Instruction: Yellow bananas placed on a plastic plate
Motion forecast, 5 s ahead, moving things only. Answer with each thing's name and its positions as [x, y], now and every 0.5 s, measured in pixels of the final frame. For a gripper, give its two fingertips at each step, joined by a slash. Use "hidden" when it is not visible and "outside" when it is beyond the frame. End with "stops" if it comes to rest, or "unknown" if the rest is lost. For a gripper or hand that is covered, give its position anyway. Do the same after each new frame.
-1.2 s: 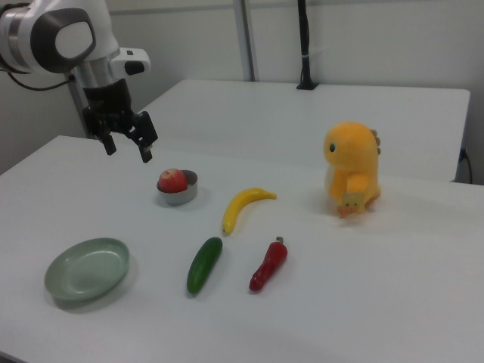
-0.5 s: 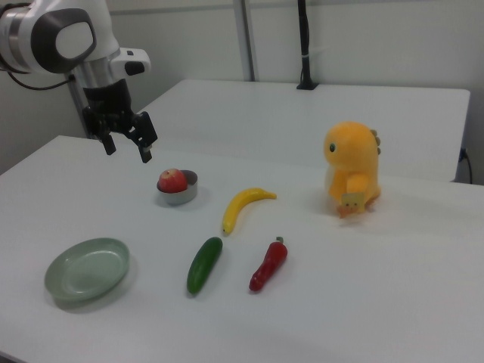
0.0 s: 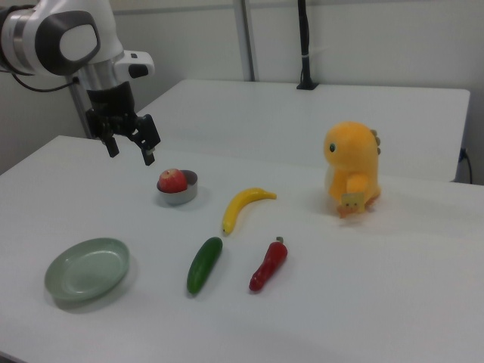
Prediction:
yellow banana: [242, 204] [242, 204] [242, 204] [242, 204] [242, 204] [242, 204] [242, 204] [242, 204] [242, 203] [231, 192] [219, 179]
gripper: [150, 163]/[117, 156] [162, 163]/[128, 157] [186, 161]/[152, 158] [218, 153]/[185, 150] [238, 161]/[210, 153] [250, 179]/[222, 171] [257, 196]/[230, 189] [253, 202]/[230, 196] [245, 205]/[234, 202] [242, 193]/[234, 191] [227, 181]/[218, 179]

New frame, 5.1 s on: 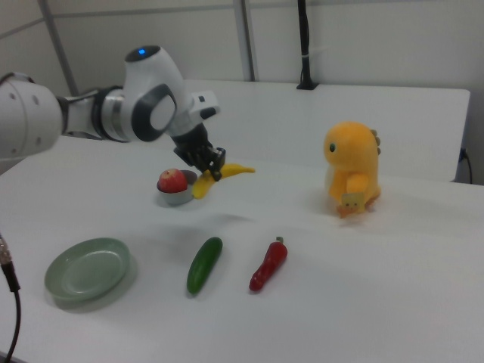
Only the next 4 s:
yellow banana: [216, 176] [167, 197] [117, 219] [96, 236] [87, 253] [79, 269] stops
gripper: [219, 179]/[210, 178] [152, 182]/[144, 180] [116, 216]/[109, 213] [87, 247]/[80, 244] [87, 254]/[78, 251] [95, 249]/[74, 241] [127, 203]/[109, 192] [154, 170]/[139, 155] [163, 164]/[137, 151]

